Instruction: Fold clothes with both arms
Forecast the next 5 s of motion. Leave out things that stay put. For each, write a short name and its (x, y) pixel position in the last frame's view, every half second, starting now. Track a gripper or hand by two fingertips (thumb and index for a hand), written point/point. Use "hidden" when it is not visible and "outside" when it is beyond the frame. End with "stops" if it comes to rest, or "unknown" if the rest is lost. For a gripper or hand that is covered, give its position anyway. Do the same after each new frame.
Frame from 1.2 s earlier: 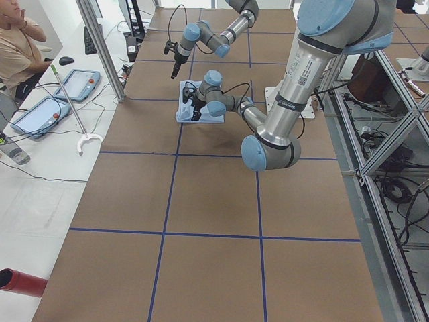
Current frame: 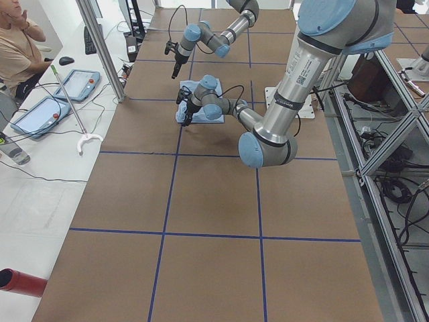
robot's left gripper: (183, 126)/(186, 114) (182, 127)/(184, 115) (172, 130)/(174, 119) (169, 129)/(171, 117) (176, 120)/(180, 107) (175, 118)/(182, 106) (175, 158)/(186, 143) (184, 209)/(192, 188) (193, 234)/(198, 210) stops
robot's right gripper: (174, 79)/(176, 69) (174, 79)/(176, 69) (173, 78)/(176, 69) (174, 78)/(176, 69) (175, 64)/(177, 56) (180, 28)/(180, 20) (198, 11)/(198, 5) (210, 11)/(210, 5) (213, 11)/(214, 5) stops

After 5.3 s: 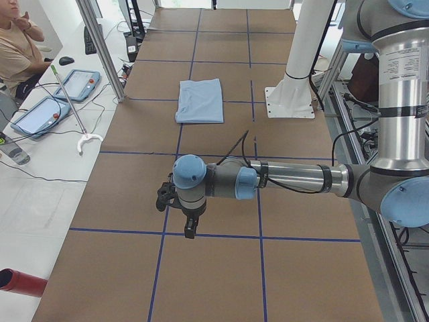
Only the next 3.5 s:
human hand: (27, 13)/(13, 19) (24, 12)/(12, 18) (22, 11)/(12, 17) (19, 10)/(9, 18) (22, 14)/(11, 19) (22, 17)/(12, 20) stops

